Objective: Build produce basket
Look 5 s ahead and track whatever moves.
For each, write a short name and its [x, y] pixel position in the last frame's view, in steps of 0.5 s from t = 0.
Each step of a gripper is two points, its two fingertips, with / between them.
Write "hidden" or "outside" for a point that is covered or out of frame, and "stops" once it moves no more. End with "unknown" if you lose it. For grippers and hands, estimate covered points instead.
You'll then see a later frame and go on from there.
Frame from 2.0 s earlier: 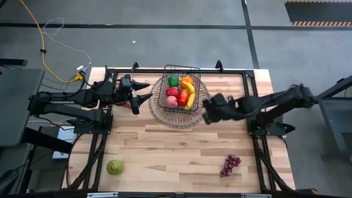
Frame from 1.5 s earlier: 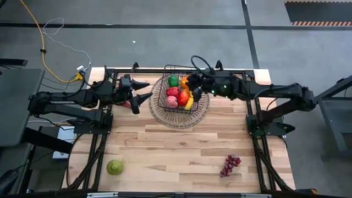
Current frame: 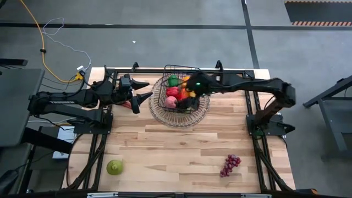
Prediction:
long dark red pepper: [125, 104] [125, 104] [125, 104] [125, 104] [125, 104] [125, 105] [126, 105] [129, 104] [137, 97] [146, 90] [154, 96]
robot's left gripper: [150, 84]/[153, 92] [151, 87]/[153, 96] [151, 87]/[153, 96] [133, 97]/[136, 105] [130, 103]/[128, 111] [130, 104]/[127, 110] [129, 105]/[128, 107] [134, 105]/[133, 107] [140, 95]/[140, 97] [148, 81]/[148, 84] [155, 91]/[154, 93]
robot's right gripper: [186, 100]/[190, 89] [193, 107]/[195, 98] stops

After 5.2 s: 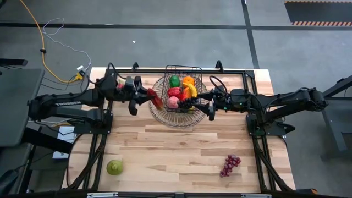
long dark red pepper: [156, 100] [156, 100] [168, 90] [176, 84] [175, 86] stops
robot's left gripper: [156, 93]/[156, 95] [156, 93]/[156, 96] [170, 81]/[171, 82] [177, 77]/[178, 78] [175, 79]/[177, 81] [173, 74]/[177, 79] [167, 75]/[169, 83] [151, 96]/[151, 105] [152, 100]/[151, 109] [136, 151]/[133, 160] [119, 165]/[116, 175]

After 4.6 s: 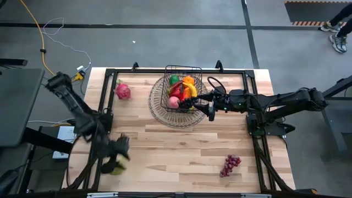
green pear: [115, 167] [113, 167] [111, 166] [110, 164] [110, 164] [110, 164] [110, 164] [118, 155] [136, 131] [154, 108] [166, 96]
robot's left gripper: [130, 161]/[126, 169] [120, 165]/[116, 174] [116, 164]/[112, 173] [111, 159]/[106, 168] [108, 156]/[104, 165] [106, 156]/[103, 165] [107, 158]/[105, 163] [108, 158]/[106, 162] [130, 130]/[129, 135] [146, 103]/[145, 108] [159, 93]/[159, 98]

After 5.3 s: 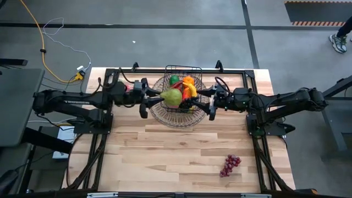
green pear: [172, 97] [183, 86] stops
red grape bunch: [230, 165] [230, 165] [230, 165] [230, 165] [230, 165] [230, 165] [230, 165] [230, 165] [230, 166] [232, 169] [234, 172]
robot's left gripper: [164, 94]/[164, 98] [177, 82]/[178, 86] [178, 86]/[180, 92] [174, 78]/[178, 87] [155, 76]/[159, 85] [145, 80]/[146, 90] stops
robot's right gripper: [194, 102]/[196, 92] [194, 99]/[197, 89] [194, 98]/[197, 88] [194, 98]/[197, 88] [194, 98]/[197, 88] [194, 98]/[197, 88] [211, 141]/[218, 138] [230, 158]/[242, 157] [229, 159]/[241, 159] [230, 159]/[241, 159] [234, 158]/[238, 158]

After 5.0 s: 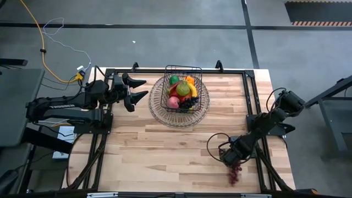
red grape bunch: [234, 172] [223, 158] [203, 137] [191, 109] [195, 109] [191, 100] [187, 99] [183, 100] stops
robot's left gripper: [146, 82]/[148, 91] [146, 81]/[148, 91] [148, 85]/[148, 94] [148, 90]/[146, 100] [148, 90]/[148, 102] stops
robot's right gripper: [234, 158]/[238, 158] [231, 151]/[232, 151] [201, 128]/[201, 128] [191, 104]/[191, 103] [193, 102]/[193, 102] [191, 96]/[192, 95] [177, 87]/[177, 86] [177, 93]/[177, 92] [176, 95]/[179, 93] [180, 87]/[186, 79] [186, 111]/[188, 99]

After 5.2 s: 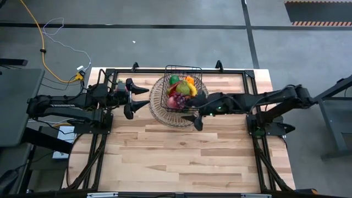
robot's left gripper: [149, 91]/[149, 101] [149, 91]/[150, 102] [149, 91]/[150, 101] [141, 79]/[148, 84] [122, 85]/[131, 89] [118, 84]/[129, 89] [115, 84]/[127, 86] [115, 87]/[127, 87] [117, 93]/[129, 91] [119, 92]/[130, 90] [123, 89]/[130, 89]
robot's right gripper: [182, 116]/[184, 104] [185, 118]/[187, 107] [193, 111]/[193, 99] [193, 108]/[194, 97] stops

